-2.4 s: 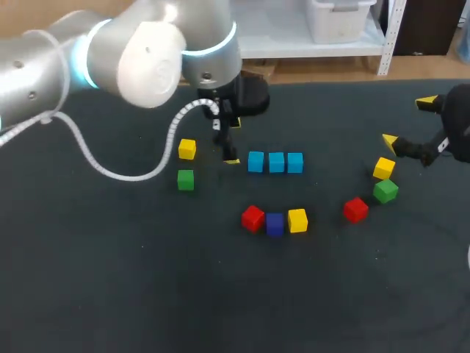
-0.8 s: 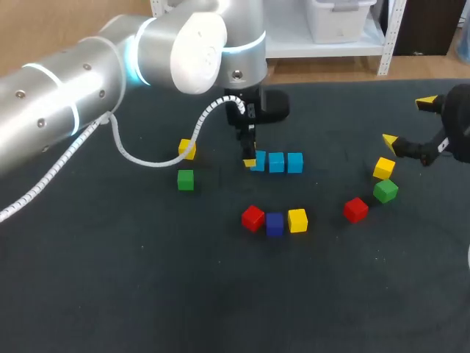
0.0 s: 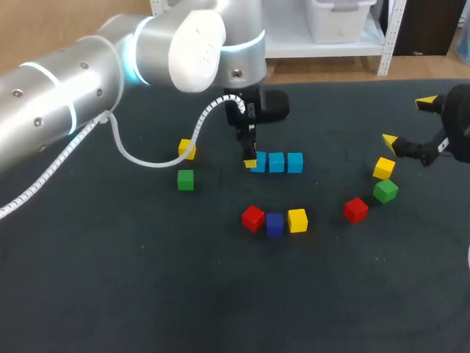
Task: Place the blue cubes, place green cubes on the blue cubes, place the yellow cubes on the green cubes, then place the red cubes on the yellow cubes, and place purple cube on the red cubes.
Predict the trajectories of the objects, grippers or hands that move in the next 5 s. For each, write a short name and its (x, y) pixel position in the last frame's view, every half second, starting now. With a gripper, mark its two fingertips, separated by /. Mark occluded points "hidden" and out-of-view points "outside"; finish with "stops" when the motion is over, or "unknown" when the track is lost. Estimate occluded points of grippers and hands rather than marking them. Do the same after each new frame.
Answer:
robot's left gripper: (252, 155)/(252, 164) (250, 161)/(251, 170) (250, 161)/(251, 170) (251, 158)/(252, 167) (251, 159)/(251, 169) (251, 150)/(254, 177) (253, 148)/(256, 176) (255, 153)/(257, 169) (256, 154)/(258, 169) stops

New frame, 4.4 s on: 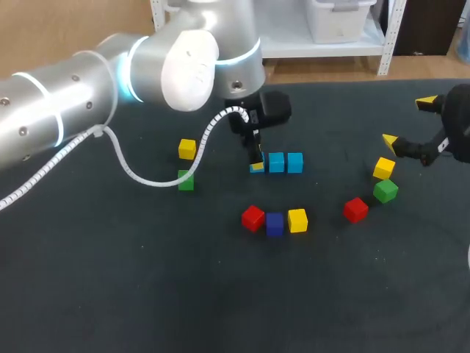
green cube: (186, 180) (186, 180) (186, 180) (186, 180) (186, 180) (186, 180) (186, 180) (186, 180) (186, 178) (195, 152) (220, 141)
robot's left gripper: (257, 157)/(258, 166) (258, 157)/(260, 167) (258, 156)/(260, 169) (245, 134)/(254, 162) (198, 124)/(220, 147) (172, 143)/(209, 161) (165, 168)/(206, 175) (168, 178)/(203, 183) (177, 181)/(191, 183) (186, 151)/(197, 157) (208, 136)/(214, 146)

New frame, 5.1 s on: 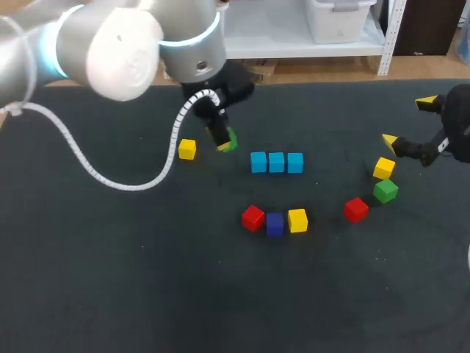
green cube: (226, 140) (239, 142) (252, 143) (265, 144) (265, 148) (265, 151) stops
robot's left gripper: (218, 134)/(223, 145) (243, 133)/(244, 144) (254, 133)/(254, 143) (260, 138)/(259, 148) (260, 141)/(260, 151) (259, 144)/(259, 154) (261, 146)/(260, 156) (260, 143)/(259, 158) (262, 133)/(261, 162) (254, 107)/(262, 136) (210, 70)/(232, 97)

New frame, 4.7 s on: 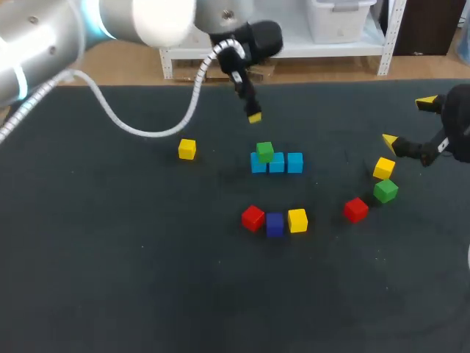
robot's left gripper: (241, 90)/(254, 119) (180, 62)/(208, 86) (93, 67)/(135, 81) (60, 104)/(104, 111) (47, 83)/(90, 90) (53, 89)/(95, 95) stops
robot's right gripper: (388, 138)/(418, 106) (388, 138)/(418, 106) (388, 138)/(418, 106) (388, 138)/(418, 106) (388, 138)/(418, 106) (388, 138)/(418, 106) (386, 139)/(417, 107) (380, 155)/(395, 113) (395, 197)/(388, 152) (401, 205)/(377, 167) (398, 204)/(375, 171)

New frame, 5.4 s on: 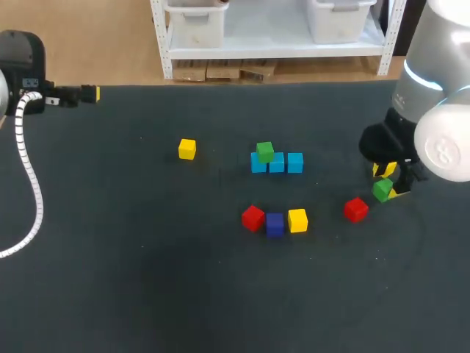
green cube: (383, 190) (359, 166) (334, 142) (306, 144) (297, 143) (291, 148) (290, 149) stops
robot's right gripper: (392, 195)/(379, 175) (379, 183)/(374, 171) (338, 147)/(337, 135) (308, 150)/(308, 138) (300, 149)/(300, 137) (294, 153)/(293, 141) (292, 155)/(291, 144) stops

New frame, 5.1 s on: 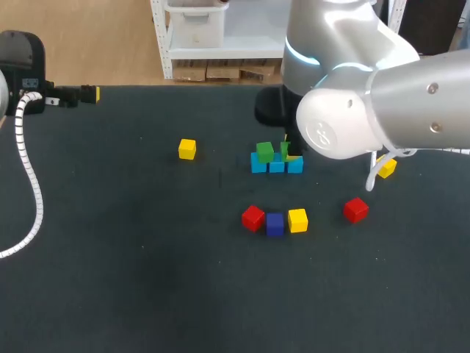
yellow cube: (297, 221) (297, 221) (297, 221) (297, 221) (297, 221) (297, 221) (297, 221) (297, 221) (300, 205) (294, 182) (286, 157)
robot's right gripper: (292, 157)/(290, 145) (293, 157)/(291, 146) (292, 158)/(290, 144) (295, 161)/(292, 127) (312, 166)/(305, 129) (315, 215)/(308, 174) (309, 232)/(302, 191) (302, 233)/(295, 199) (304, 211)/(301, 198) (307, 163)/(306, 148) (286, 149)/(285, 135)

